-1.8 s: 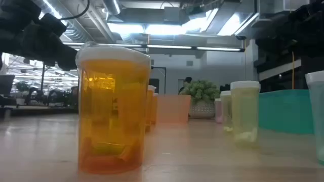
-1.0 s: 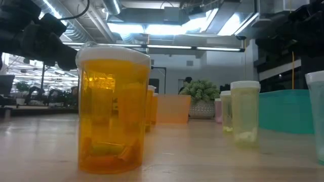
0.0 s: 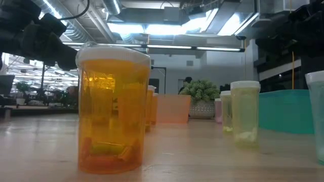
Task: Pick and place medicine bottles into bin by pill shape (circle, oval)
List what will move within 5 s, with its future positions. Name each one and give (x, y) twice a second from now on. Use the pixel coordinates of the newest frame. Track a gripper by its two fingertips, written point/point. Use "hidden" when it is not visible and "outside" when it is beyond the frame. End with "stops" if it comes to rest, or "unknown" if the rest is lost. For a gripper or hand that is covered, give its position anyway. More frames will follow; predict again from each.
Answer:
robot's left gripper: (93, 64)/(87, 58) (93, 64)/(87, 58) (93, 64)/(87, 58) (96, 55)/(90, 50) (92, 20)/(93, 14) (88, 29)/(93, 23) (91, 29)/(94, 19) (102, 10)/(101, 1) (111, 23)/(111, 16) (121, 15)/(123, 6) (128, 28)/(131, 19)
robot's right gripper: (279, 26)/(259, 39) (284, 0)/(261, 18) (267, 10)/(254, 25) (255, 17)/(253, 29) (238, 25)/(243, 32) (225, 19)/(232, 26) (223, 43)/(229, 49) (232, 37)/(236, 48) (241, 38)/(241, 50) (250, 48)/(248, 57) (245, 41)/(242, 51)

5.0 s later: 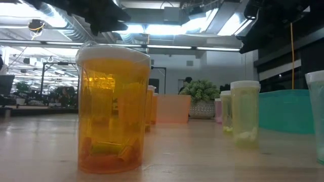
orange pill bottle: (101, 107) (101, 107) (101, 107) (101, 107) (101, 107) (101, 107) (101, 107) (101, 107) (101, 107) (105, 98) (115, 76)
robot's left gripper: (128, 28)/(131, 19) (104, 42)/(103, 33) (87, 69)/(80, 64) (87, 69)/(81, 64) (84, 70)/(78, 64) (83, 73)/(81, 66) (82, 75)/(76, 69) (75, 92)/(68, 90) (100, 107)/(93, 110) (107, 102)/(103, 102) (110, 100)/(107, 99)
robot's right gripper: (245, 41)/(242, 51) (245, 40)/(243, 51) (245, 41)/(244, 52) (249, 43)/(247, 55) (256, 44)/(253, 57) (256, 44)/(253, 57) (259, 46)/(255, 58) (262, 49)/(259, 61) stops

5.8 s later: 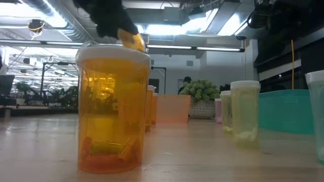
orange pill bottle: (140, 108) (140, 108) (140, 108) (140, 108) (140, 108) (140, 108) (140, 108) (143, 108) (147, 108) (151, 108) (155, 102)
robot's left gripper: (135, 41)/(137, 34) (154, 64)/(158, 60) (144, 94)/(149, 94) (143, 98)/(148, 98) (149, 85)/(154, 84) (133, 61)/(134, 53) (106, 68)/(105, 62) (117, 91)/(109, 84) (134, 102)/(125, 97) (159, 101)/(151, 99) (162, 99)/(156, 97)

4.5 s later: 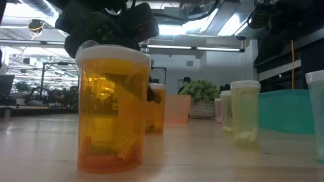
orange pill bottle: (151, 108) (155, 102) (170, 76) (183, 62) (176, 89) (171, 105) (171, 106) (171, 107) hidden hidden hidden
orange pill bottle: (112, 108) (112, 108) (112, 108) (112, 108) (112, 108) (112, 108) (112, 108) (112, 108) (112, 108) (114, 108) (121, 108)
robot's left gripper: (159, 101)/(151, 99) (162, 99)/(156, 97) (181, 63)/(179, 57) (178, 69)/(181, 67) (175, 98)/(178, 97) (175, 103)/(179, 103) (174, 101)/(179, 101) (175, 93)/(180, 93) (162, 55)/(166, 44) (111, 89)/(80, 85) (126, 113)/(54, 101)

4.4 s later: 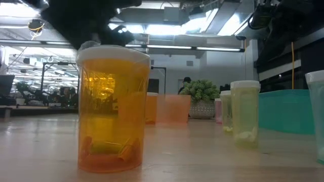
orange pill bottle: (112, 108) (119, 108) (126, 108) (131, 108) (162, 42) (157, 70) (157, 96) (157, 107) hidden hidden hidden
robot's left gripper: (121, 75)/(97, 67) (113, 125)/(40, 120) (163, 91)/(122, 74) (161, 91)/(135, 80) (170, 38)/(170, 32) (162, 66)/(165, 64) (161, 92)/(164, 92) (161, 97)/(165, 98) (163, 74)/(167, 72) (141, 60)/(141, 51) (124, 105)/(123, 106)

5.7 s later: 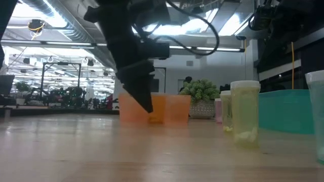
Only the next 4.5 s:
orange pill bottle: (156, 108) (166, 108) (167, 108) (166, 104) (163, 100) (160, 95) (159, 102) (159, 107) hidden hidden
robot's left gripper: (146, 105)/(150, 111) (152, 105)/(154, 110) (166, 98)/(170, 102) (168, 98)/(171, 100) (160, 51)/(164, 50) (160, 82)/(163, 82) (159, 92)/(163, 93) (159, 89)/(164, 90) (149, 40)/(153, 35) (120, 25)/(116, 15)

